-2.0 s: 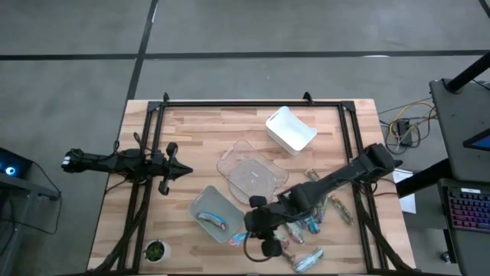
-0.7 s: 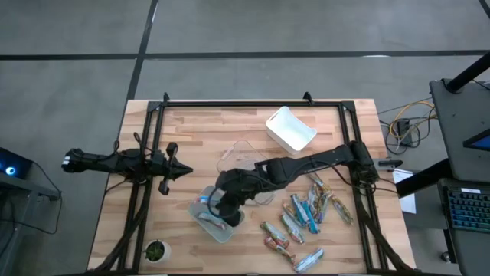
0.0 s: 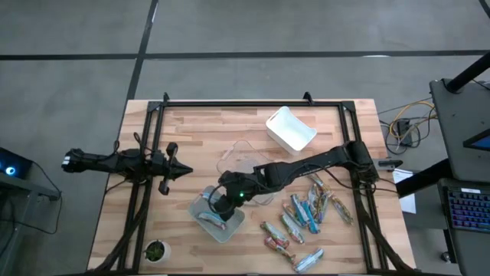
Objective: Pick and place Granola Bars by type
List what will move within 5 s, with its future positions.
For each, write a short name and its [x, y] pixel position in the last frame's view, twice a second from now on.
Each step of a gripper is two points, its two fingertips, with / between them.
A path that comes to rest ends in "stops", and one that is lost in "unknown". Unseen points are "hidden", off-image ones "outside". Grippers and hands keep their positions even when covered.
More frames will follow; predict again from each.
blue and pink granola bar: [215, 202] [215, 206] [215, 210] [215, 213] stops
right gripper: [220, 201]/[217, 205] [220, 205]/[217, 210] [220, 210]/[217, 214] [220, 213]/[217, 216] [220, 213]/[217, 217] [220, 213]/[218, 218] [219, 211]/[220, 218] [217, 210]/[224, 220] [218, 209]/[226, 220] [229, 210]/[236, 221] [250, 214]/[257, 225]

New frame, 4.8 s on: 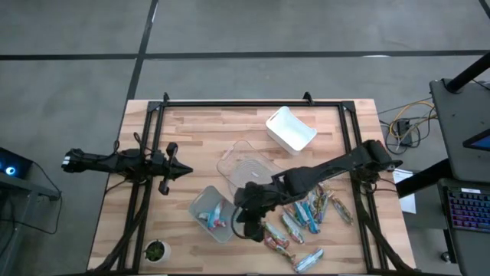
right gripper: [242, 213]/[250, 224] [261, 216]/[269, 226] [276, 215]/[285, 223] [288, 213]/[298, 222] [295, 216]/[305, 224] [292, 219]/[303, 228] [292, 217]/[304, 223] [292, 215]/[304, 218] [292, 217]/[305, 216] [292, 223]/[304, 219] [290, 228]/[303, 221]

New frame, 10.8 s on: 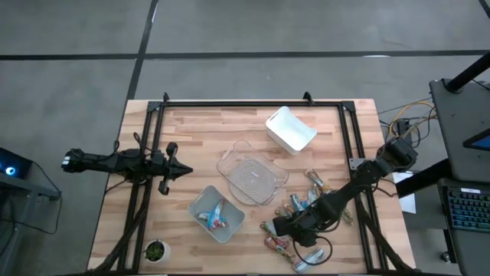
green and tan granola bar: [289, 222] [278, 232] [270, 238] [260, 238] [241, 222] [226, 209] [227, 205] [228, 202] [223, 201] [213, 202] [211, 213]
right gripper: [287, 226]/[292, 222] [276, 234]/[280, 229] [267, 238]/[270, 233] [257, 237]/[260, 233] [239, 224]/[241, 220] [224, 212]/[226, 209] [225, 209]/[227, 205] [226, 206]/[228, 202] [221, 206]/[223, 202] [211, 208]/[214, 204] [209, 216]/[212, 213]

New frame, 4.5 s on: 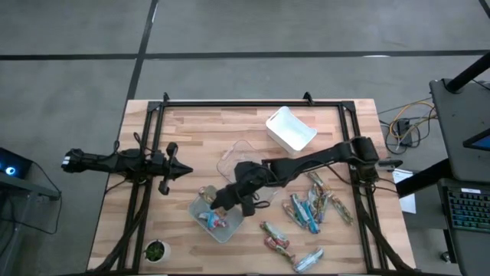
green and tan granola bar: [213, 202] [211, 213] [217, 214] [217, 214] [218, 214] [219, 215] [219, 216] [221, 219] [223, 223] [224, 226] [225, 228]
right gripper: [211, 208]/[214, 204] [209, 216]/[212, 213] [212, 219]/[219, 211] [213, 217]/[220, 209] [213, 216]/[222, 208] [214, 217]/[222, 209] [214, 220]/[223, 212] [214, 221]/[224, 214] [214, 221]/[225, 216] [214, 221]/[226, 217] [215, 223]/[228, 219]

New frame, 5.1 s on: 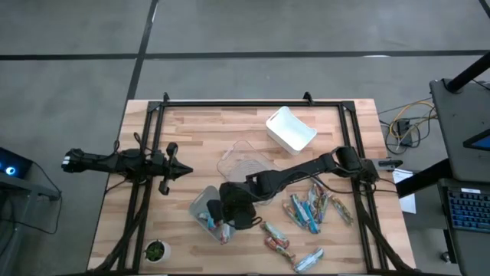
right gripper: [215, 223]/[228, 220] [218, 214]/[232, 215] [222, 215]/[234, 219] [220, 225]/[230, 228] [220, 227]/[227, 230] [220, 229]/[225, 231] [219, 228]/[223, 231] stops

